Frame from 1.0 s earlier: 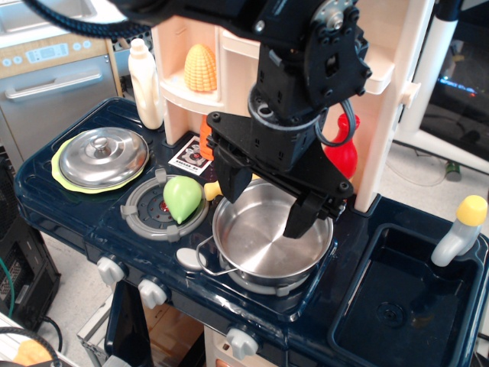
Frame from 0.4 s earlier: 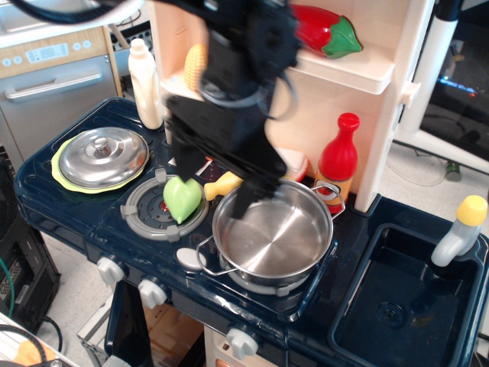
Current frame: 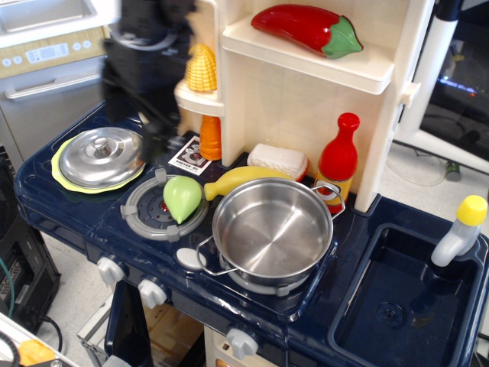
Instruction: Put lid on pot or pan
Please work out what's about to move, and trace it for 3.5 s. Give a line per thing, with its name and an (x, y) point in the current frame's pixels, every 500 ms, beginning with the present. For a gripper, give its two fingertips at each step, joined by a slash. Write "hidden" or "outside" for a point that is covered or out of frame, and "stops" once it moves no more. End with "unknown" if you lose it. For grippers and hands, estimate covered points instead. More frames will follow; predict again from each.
round steel lid: (103, 157) (103, 156) (100, 154) (101, 144) (135, 149) (211, 186) (248, 215) (262, 221)
black robot gripper: (117, 125)/(150, 162) (88, 119)/(107, 150) (93, 134)/(100, 153) (97, 132)/(101, 146) (130, 140)/(140, 152) (201, 178)/(219, 186) (235, 208)/(254, 215) (250, 216)/(267, 223)

